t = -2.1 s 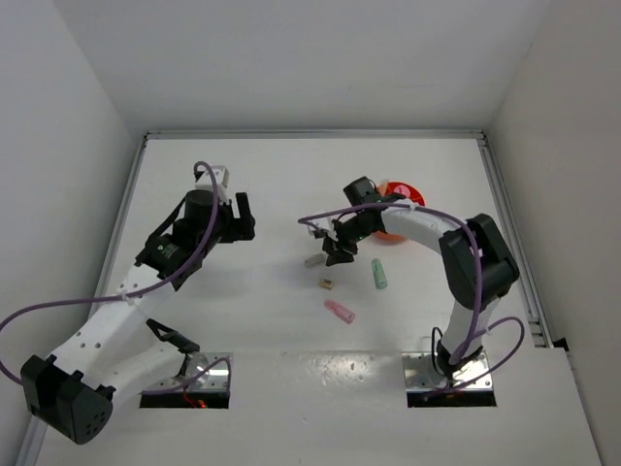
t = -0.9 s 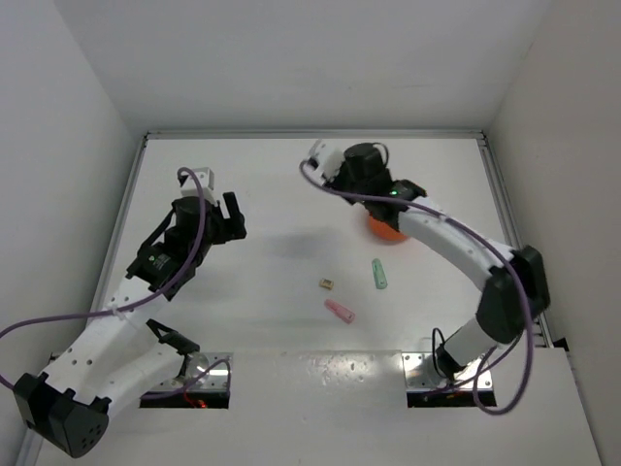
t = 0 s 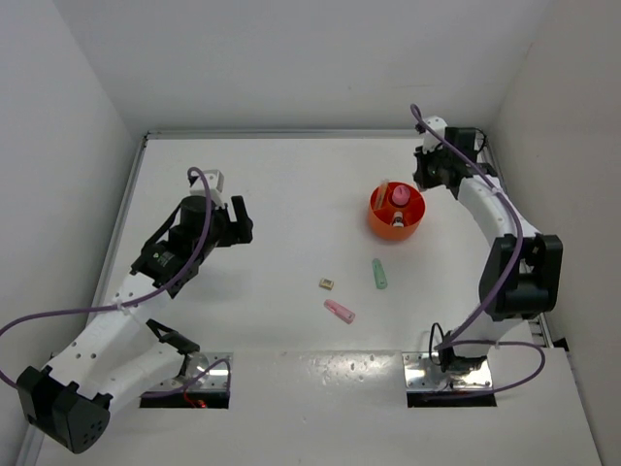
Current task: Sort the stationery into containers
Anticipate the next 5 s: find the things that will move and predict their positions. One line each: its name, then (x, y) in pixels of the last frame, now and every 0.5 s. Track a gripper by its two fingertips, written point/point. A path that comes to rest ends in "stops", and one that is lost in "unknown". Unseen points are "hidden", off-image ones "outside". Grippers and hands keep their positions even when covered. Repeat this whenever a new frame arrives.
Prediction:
grey-white eraser: (422, 187) (412, 187) (409, 188) hidden hidden hidden hidden hidden hidden hidden hidden
robot's left gripper: (219, 222)/(250, 221) (221, 223)/(251, 222) (221, 223)/(252, 222) (221, 223)/(252, 222) (240, 225)/(258, 227) (222, 223)/(255, 224) (214, 220)/(247, 219) stops
robot's right gripper: (419, 177)/(421, 176) (409, 177)/(410, 176) (404, 181)/(408, 179) (407, 180)/(413, 178) (374, 216)/(378, 189) (328, 286)/(329, 275) (321, 279)/(326, 267) (325, 283)/(328, 277) (327, 278)/(329, 273) (387, 161)/(392, 159) (417, 154)/(422, 152)

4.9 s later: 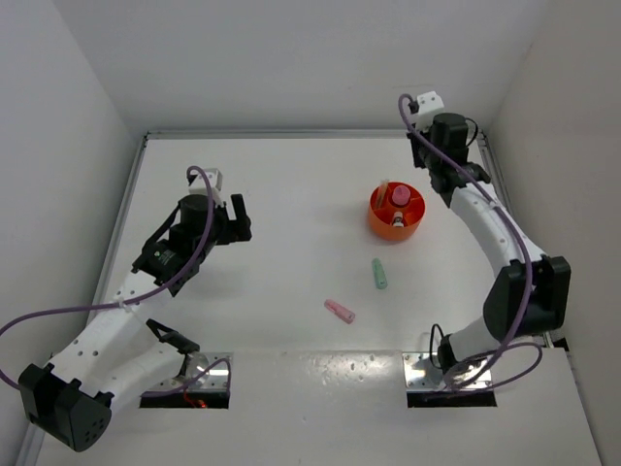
small tan eraser: hidden (415, 171) (410, 182) (408, 185) hidden hidden hidden hidden hidden hidden hidden
pink highlighter: (340, 311) (340, 311) (340, 311) (340, 311) (340, 311) (340, 311) (340, 311) (340, 311) (340, 311) (338, 314) (354, 283)
robot's left gripper: (214, 220)/(247, 219) (217, 221)/(249, 219) (217, 221)/(250, 220) (217, 221)/(250, 220) (220, 221)/(249, 220) (301, 277)/(320, 292) (315, 298)/(339, 298) (333, 309)/(349, 300) (331, 311)/(347, 300) (329, 310)/(343, 300) (341, 294)/(347, 291)
robot's right gripper: (417, 146)/(422, 145) (415, 163)/(419, 162) (407, 180)/(410, 179) (405, 185)/(410, 183) (405, 185)/(411, 183) (427, 176)/(431, 174) (393, 259)/(403, 251) (387, 257)/(397, 250) (389, 251)/(400, 243) (393, 249)/(404, 240) (401, 244)/(427, 228)

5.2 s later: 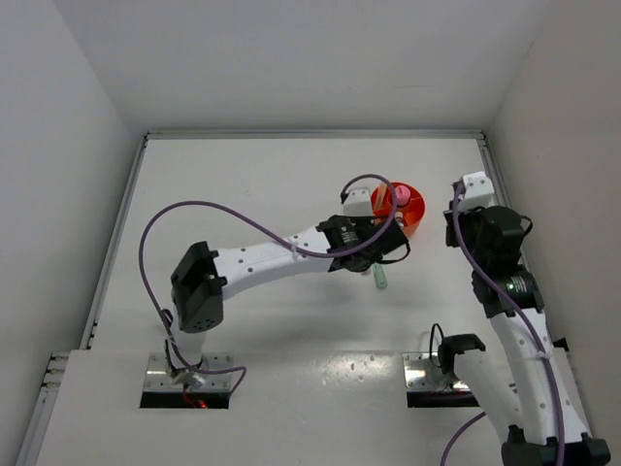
pink highlighter: (365, 262) hidden hidden hidden hidden hidden hidden hidden (412, 217) stops
robot's left gripper: (358, 248)/(366, 247) (417, 173)/(424, 176) (432, 175)/(437, 180) (435, 187)/(440, 192) (431, 191)/(435, 196) (422, 194)/(427, 199) (422, 195)/(429, 202) (443, 211)/(446, 213) (387, 225)/(387, 225) (377, 262)/(383, 263) (370, 269)/(381, 270)
robot's right gripper: (447, 212)/(447, 212) (489, 201)/(489, 201) (492, 201)/(492, 201) (492, 201)/(492, 201) (492, 202)/(492, 202) (492, 202)/(492, 202) (494, 202)/(494, 202) (491, 200)/(507, 206) (497, 202)/(503, 204) stops

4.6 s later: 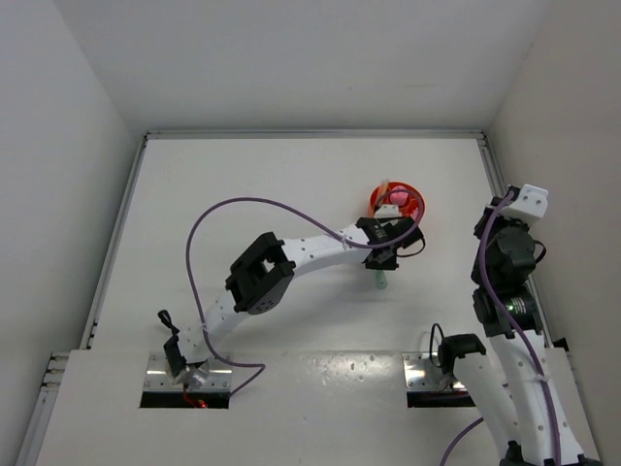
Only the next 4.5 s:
robot's left gripper: (376, 264)/(384, 264) (370, 270)/(381, 271) (370, 273)/(382, 274) (377, 278)/(385, 279) (433, 213)/(441, 217) (432, 204)/(439, 209) (420, 189)/(426, 193) (417, 195)/(423, 199) (414, 193)/(423, 199) (419, 219)/(428, 227)

